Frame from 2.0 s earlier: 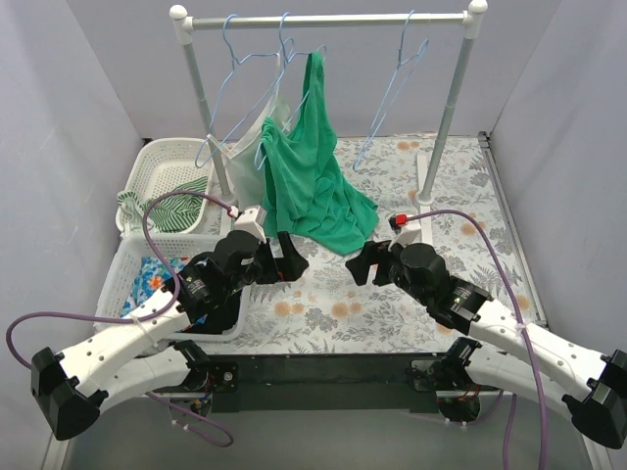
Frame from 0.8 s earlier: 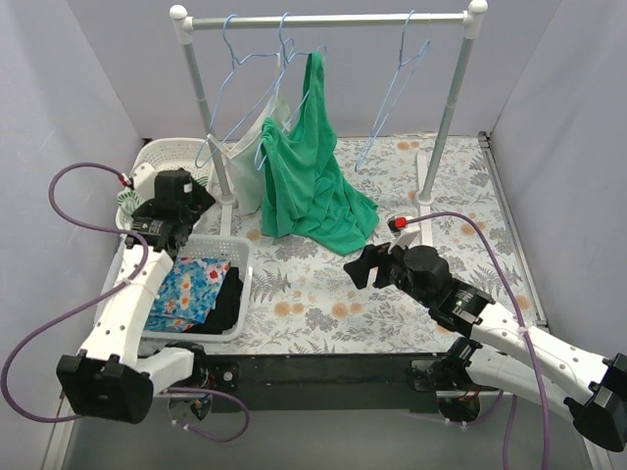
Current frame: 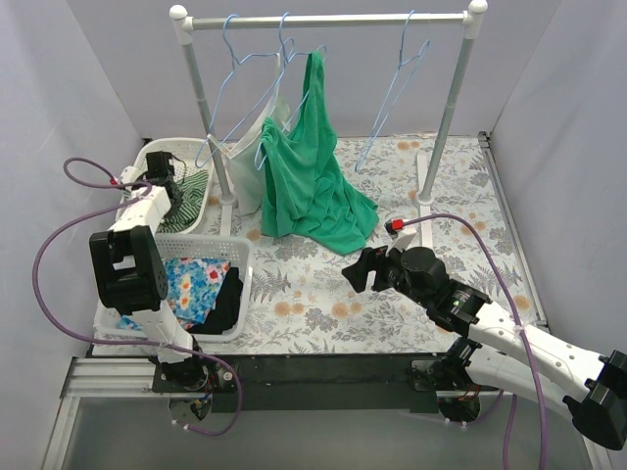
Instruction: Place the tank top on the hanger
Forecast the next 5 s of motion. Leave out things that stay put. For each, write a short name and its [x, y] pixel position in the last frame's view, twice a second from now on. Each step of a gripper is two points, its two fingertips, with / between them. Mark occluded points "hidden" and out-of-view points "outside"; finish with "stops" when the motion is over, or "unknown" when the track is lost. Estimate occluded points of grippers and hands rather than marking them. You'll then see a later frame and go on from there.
green and white striped tank top: [170, 204] [154, 179] [162, 196] [230, 245] [256, 275] [272, 303] [338, 291] [339, 320] [332, 332] stops
robot's left gripper: [169, 211]/[171, 209] [113, 134]/[114, 131] [135, 126]/[138, 125] [195, 185]/[197, 184] [248, 230]/[250, 230] [287, 268]/[288, 269] [346, 232]/[347, 233] [302, 350]/[313, 356] [317, 297]/[329, 300] [318, 294]/[328, 296] [313, 301]/[316, 302]
robot's right gripper: [343, 270]/[367, 262] [340, 258]/[364, 249] [339, 247]/[363, 237] [340, 239]/[365, 228] [340, 241]/[366, 230] [346, 240]/[372, 231] [370, 234]/[398, 229] [361, 265]/[386, 263] [362, 289]/[380, 290] [346, 288]/[363, 287] [333, 282]/[348, 281]

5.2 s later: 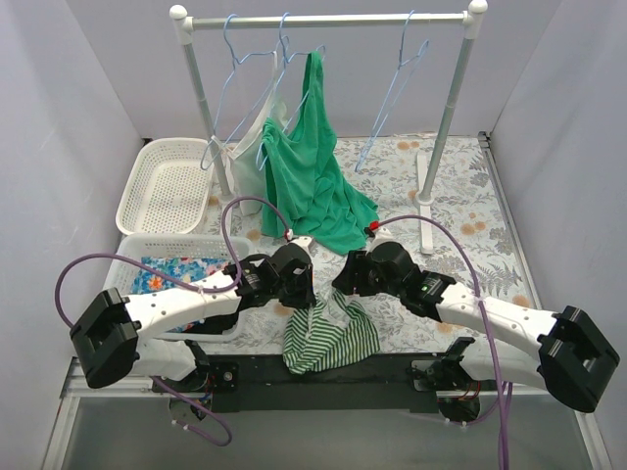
green and white striped tank top: [331, 334] [331, 334] [331, 318] [340, 261] [339, 238] [334, 286] stops
robot's left gripper: [313, 302]/[315, 302] [312, 300]/[314, 300] [298, 276]/[301, 277] [291, 206]/[294, 206] [290, 180]/[292, 180] [282, 291]/[301, 291] [295, 254]/[317, 257] [333, 116]/[361, 122] [363, 117]/[384, 125] [368, 116]/[380, 121] [373, 122]/[381, 125]
robot's right gripper: [333, 282]/[348, 281] [323, 286]/[338, 284] [349, 262]/[349, 262] [398, 197]/[398, 197] [406, 158]/[406, 158] [380, 285]/[399, 285] [378, 270]/[397, 271] [367, 282]/[387, 281] stops

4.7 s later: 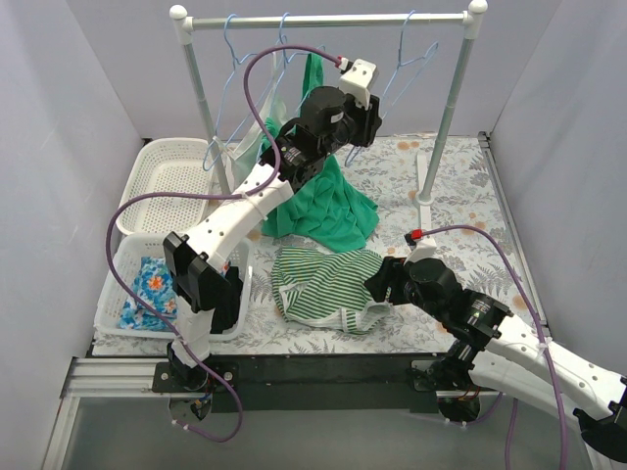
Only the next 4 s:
blue wire hanger: [393, 89] [394, 86] [382, 81] [345, 116] [321, 159] [302, 204] [284, 248] [297, 258] [305, 264]
robot's left gripper: [369, 116]/[381, 121] [375, 124]/[377, 125] [369, 110]/[372, 111] [328, 144]/[331, 145] [268, 220]/[271, 221] [255, 263]/[257, 264] [257, 277]/[259, 279] [269, 288]/[271, 290] [270, 285]/[272, 287]
robot's right gripper: [366, 282]/[385, 280] [365, 283]/[384, 281] [365, 283]/[384, 281] [363, 281]/[382, 279] [349, 314]/[364, 310] [354, 311]/[354, 311] [375, 263]/[375, 263] [382, 247]/[382, 247] [384, 244]/[384, 244]

